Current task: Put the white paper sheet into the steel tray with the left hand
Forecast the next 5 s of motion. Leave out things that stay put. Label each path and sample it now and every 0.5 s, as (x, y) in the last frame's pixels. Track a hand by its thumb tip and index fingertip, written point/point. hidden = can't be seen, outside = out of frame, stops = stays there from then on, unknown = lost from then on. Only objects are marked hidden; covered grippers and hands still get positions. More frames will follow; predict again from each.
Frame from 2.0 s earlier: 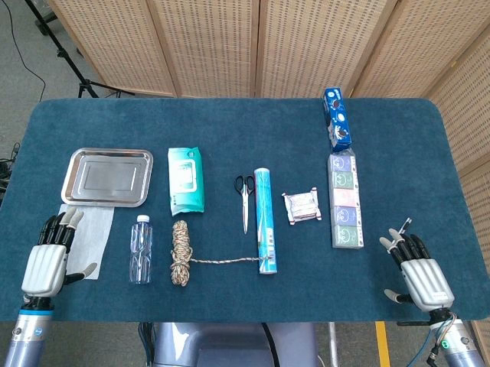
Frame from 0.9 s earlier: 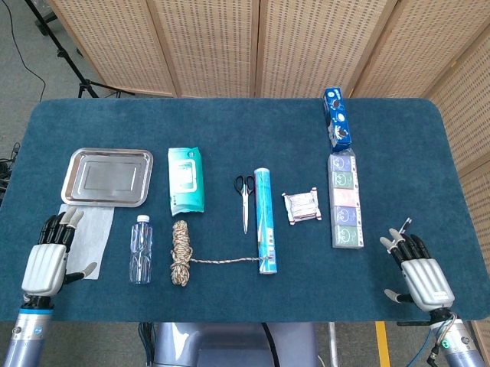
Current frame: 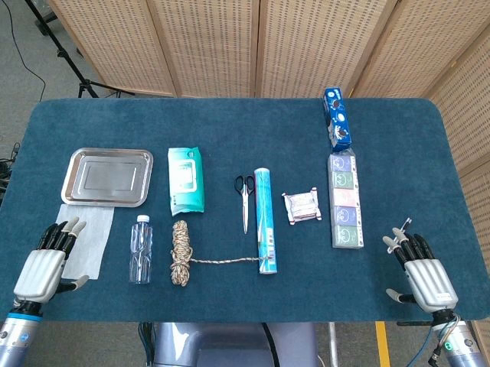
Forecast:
left robot hand: (87, 277)/(85, 222) (80, 279)/(85, 229) (78, 282)/(85, 248) (77, 285)/(85, 266) (75, 287)/(83, 269) (75, 285)/(83, 269) (77, 285)/(84, 270) (76, 283)/(85, 269) stops

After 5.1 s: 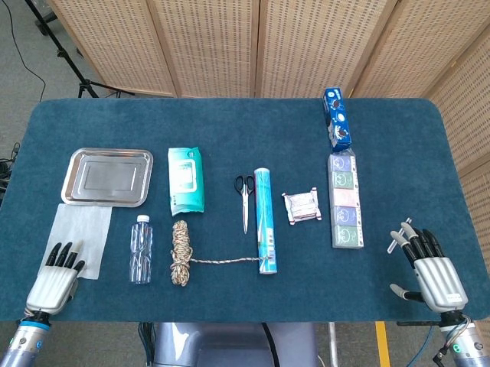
white paper sheet: (77, 242) (72, 248) (74, 246) (74, 234) (70, 214) (65, 191) (65, 181) (69, 183) (81, 178) (102, 180) (102, 188)
left robot hand: (77, 279)/(83, 268) (78, 279)/(83, 273) (77, 273)/(80, 269) (63, 246)/(67, 242) (48, 209)/(52, 205) (36, 174)/(39, 169) (34, 161)/(36, 156) (40, 162)/(43, 156) (53, 154)/(56, 149) (68, 169)/(72, 166) (65, 185)/(69, 182)

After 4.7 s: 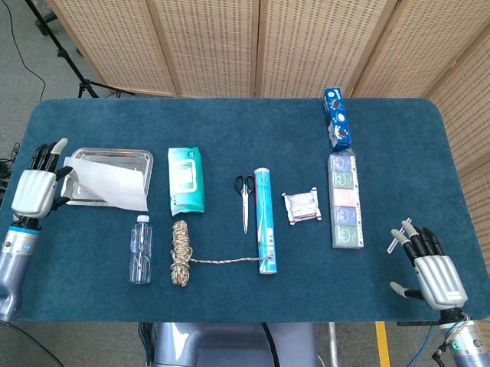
white paper sheet: (108, 183) (98, 192) (95, 195) (102, 192) (105, 189) (104, 188) (108, 185) (110, 182) (109, 180) stops
left robot hand: (72, 180)/(76, 177) (61, 188)/(65, 185) (57, 187)/(62, 184) (67, 180)/(71, 176) (70, 178)/(74, 174) (71, 174)/(75, 171) (75, 172)/(79, 169) (79, 170)/(82, 166) (77, 176)/(80, 156) (72, 178)/(77, 143) (72, 171)/(78, 133)
right robot hand: (391, 283)/(392, 230) (390, 283)/(391, 231) (390, 283)/(390, 231) (391, 282)/(391, 229) (391, 280)/(392, 228) (391, 281)/(391, 229) (393, 281)/(395, 229) (396, 279)/(398, 227) (397, 277)/(400, 226) stops

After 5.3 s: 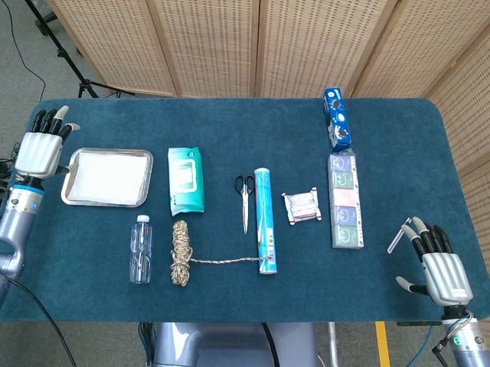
left robot hand: (73, 167)/(79, 128) (95, 180)/(100, 155) (106, 191)/(110, 174) (106, 191)/(101, 179) (115, 194)/(109, 182) (120, 198)/(114, 186) (126, 201)/(119, 190) (129, 202)/(122, 190) (131, 200)/(124, 189) (130, 196)/(123, 181) (120, 200)/(111, 176)

